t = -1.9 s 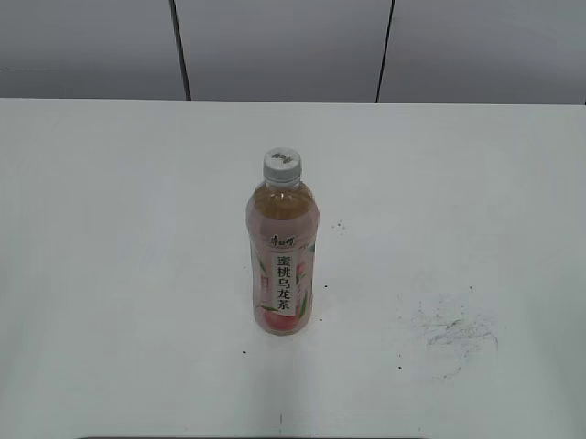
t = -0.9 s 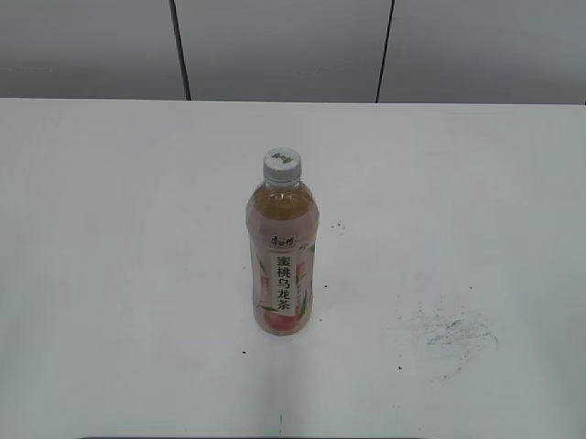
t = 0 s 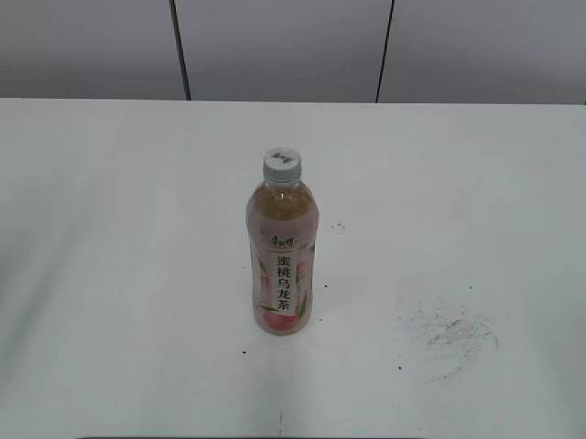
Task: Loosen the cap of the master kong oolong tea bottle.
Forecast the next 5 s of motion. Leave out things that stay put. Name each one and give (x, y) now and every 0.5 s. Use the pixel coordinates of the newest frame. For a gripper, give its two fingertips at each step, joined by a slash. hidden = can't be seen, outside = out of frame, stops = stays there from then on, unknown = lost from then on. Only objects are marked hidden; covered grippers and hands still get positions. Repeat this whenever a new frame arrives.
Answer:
robot's left gripper: outside outside (33, 87)/(66, 90) (142, 135)/(173, 157) (199, 190)/(218, 228) (252, 174)/(274, 215) (284, 183)/(307, 220) (300, 200)/(319, 235) (304, 205)/(318, 234) stops

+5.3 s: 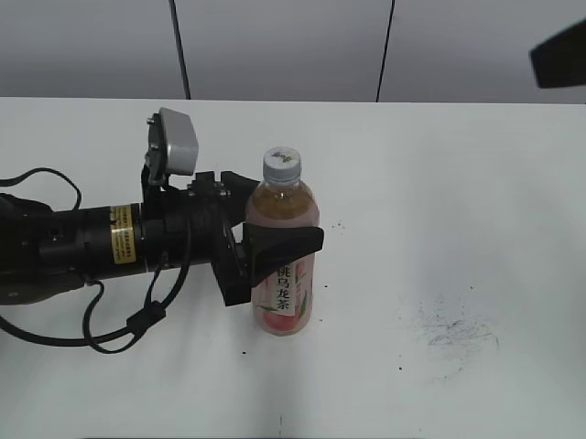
robot's right gripper: (525, 71)/(551, 49) (344, 71)/(374, 53) (280, 137)/(316, 124) (253, 154)/(294, 145) (263, 178)/(300, 168) (268, 175)/(295, 166) (279, 181)/(284, 158) (288, 179)/(269, 155) (294, 173)/(263, 159) (276, 183)/(269, 131) (253, 164)/(286, 143)

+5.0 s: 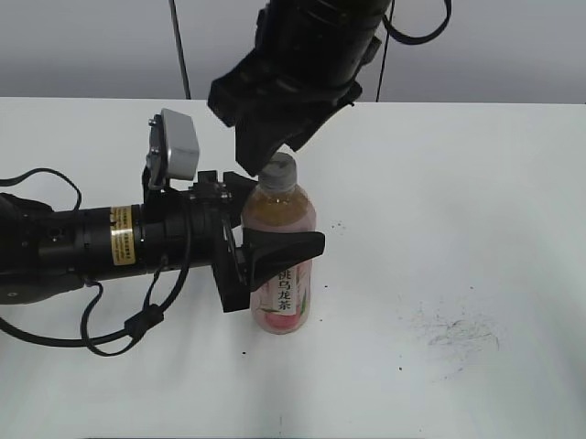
robot's right gripper: (253, 164)/(286, 143) (263, 183)/(289, 168) (275, 186)/(277, 162) (295, 181)/(264, 165) (297, 185)/(260, 160) (267, 186)/(285, 149) (259, 177)/(291, 159) (265, 180)/(290, 165) (279, 182)/(281, 158) (292, 183)/(262, 166) (297, 184)/(256, 160)

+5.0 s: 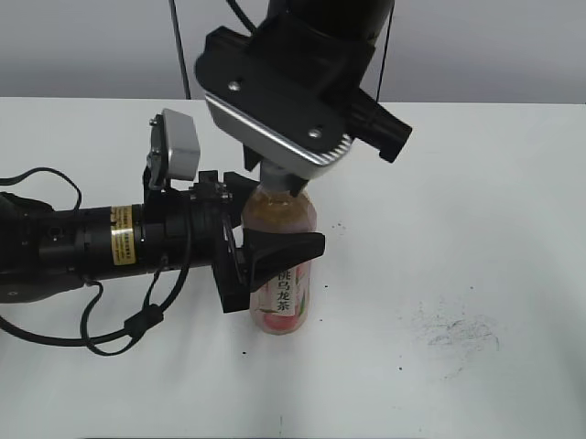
robot's right gripper: (297, 184)/(256, 160) (271, 194)/(288, 150) (258, 176)/(306, 163) (268, 174)/(293, 161) (275, 182)/(274, 157) (290, 184)/(262, 165) (296, 179)/(263, 167) (278, 197)/(278, 147) (255, 179)/(299, 160) (257, 176)/(298, 160) (266, 174)/(292, 162)

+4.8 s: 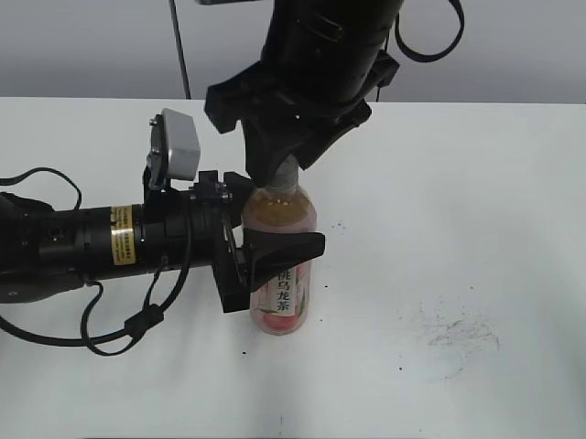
robot's right gripper: (260, 175)/(296, 161) (271, 176)/(289, 159) (284, 178)/(275, 153) (282, 166)/(277, 163) (287, 187)/(271, 143) (255, 177)/(296, 154) (266, 183)/(293, 171) (279, 188)/(281, 164) (290, 190)/(259, 173) (291, 189)/(255, 177) (284, 207)/(264, 153)

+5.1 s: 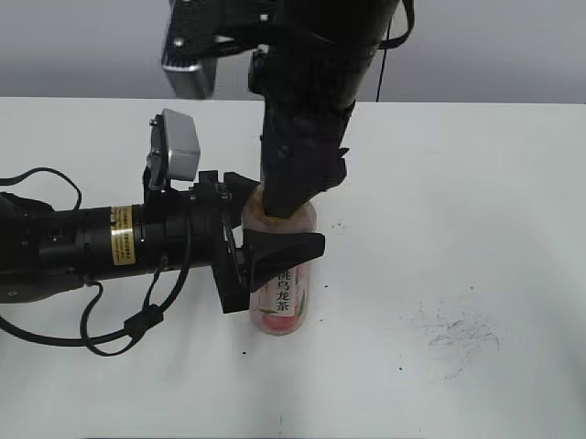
robot's right gripper: (279, 206)/(273, 153) (250, 193)/(296, 165) (266, 184)/(295, 168) (275, 182)/(297, 166) (284, 188)/(280, 163) (293, 187)/(263, 169) (297, 178)/(263, 173) (300, 179)/(262, 168) (295, 202)/(254, 154) (261, 196)/(282, 151) (268, 188)/(300, 158)

